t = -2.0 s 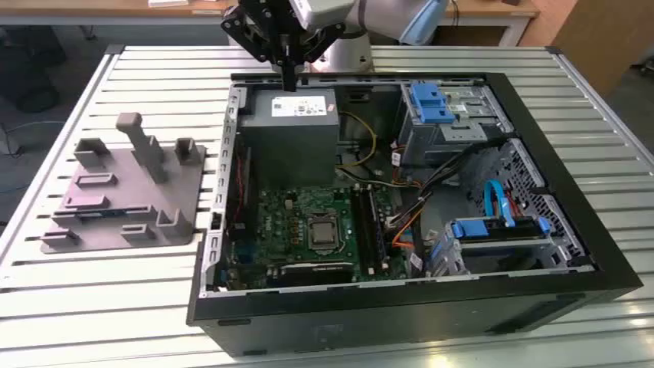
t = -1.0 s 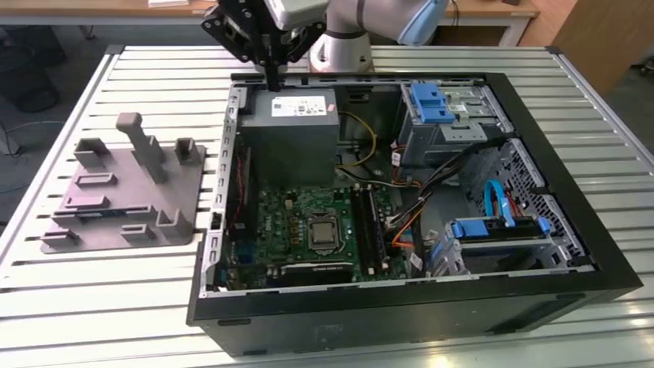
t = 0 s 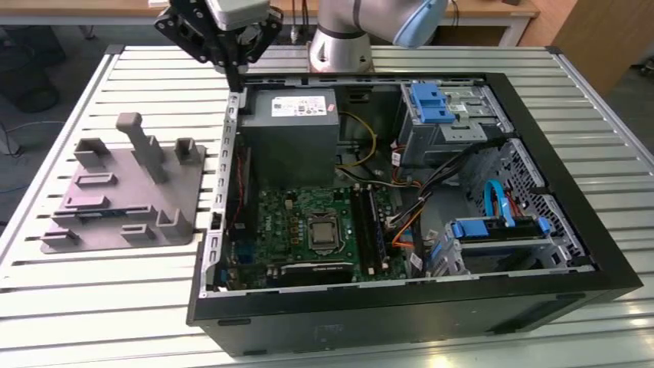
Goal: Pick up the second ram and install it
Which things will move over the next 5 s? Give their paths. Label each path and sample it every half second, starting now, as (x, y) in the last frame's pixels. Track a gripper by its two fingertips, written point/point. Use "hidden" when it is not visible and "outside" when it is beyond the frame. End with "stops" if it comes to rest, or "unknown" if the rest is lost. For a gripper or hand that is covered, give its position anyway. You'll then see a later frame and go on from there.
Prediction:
gripper: (239, 94)/(239, 94) (221, 95)/(221, 95) (202, 95)/(202, 95) (184, 96)/(184, 96) (166, 97)/(166, 97) (147, 97)/(147, 97) (128, 98)/(128, 98) (109, 99)/(109, 99) (93, 100)/(93, 100) (76, 102)/(75, 102) (60, 103)/(60, 103)

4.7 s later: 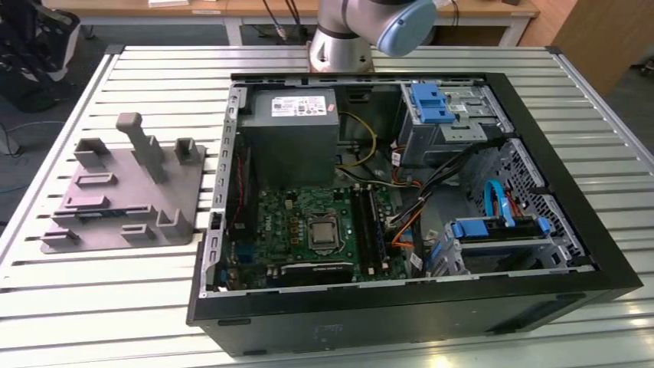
gripper: (70, 102)/(69, 102) (55, 104)/(55, 104) (48, 108)/(47, 108) (49, 114)/(48, 114) (52, 120)/(52, 120) (56, 125)/(56, 125) (60, 130)/(60, 130) (64, 135)/(64, 135) (68, 140)/(68, 140) (72, 145)/(71, 145) (75, 150)/(75, 150)

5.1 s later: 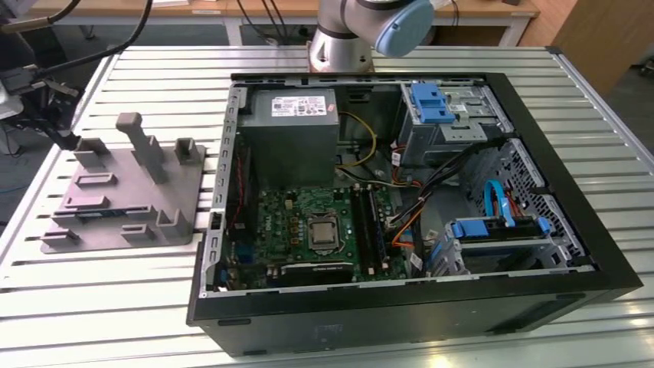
gripper: (76, 151)/(76, 151) (80, 156)/(79, 156) (83, 160)/(83, 160) (86, 164)/(86, 164) (89, 168)/(89, 168) (92, 172)/(92, 172) (95, 176)/(95, 176) (98, 179)/(98, 179) (101, 183)/(101, 183) (101, 185)/(101, 185) (97, 191)/(97, 191)

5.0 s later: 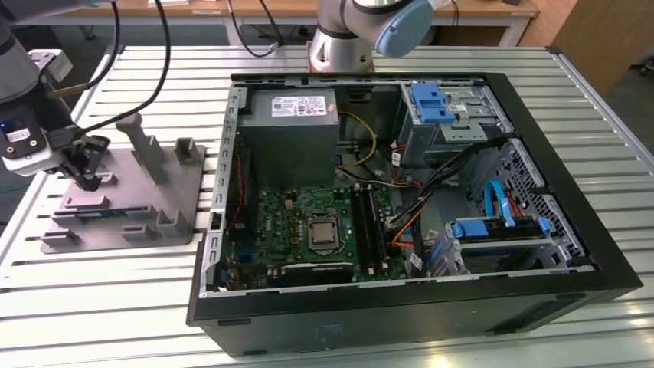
gripper: (97, 191)/(97, 191) (97, 187)/(97, 187) (95, 192)/(94, 192) (93, 197)/(93, 197) (92, 201)/(92, 201) (86, 201)/(86, 201) (87, 201)/(86, 201) (92, 204)/(92, 204) (94, 207)/(93, 207) (93, 215)/(93, 215) (104, 215)/(104, 215)

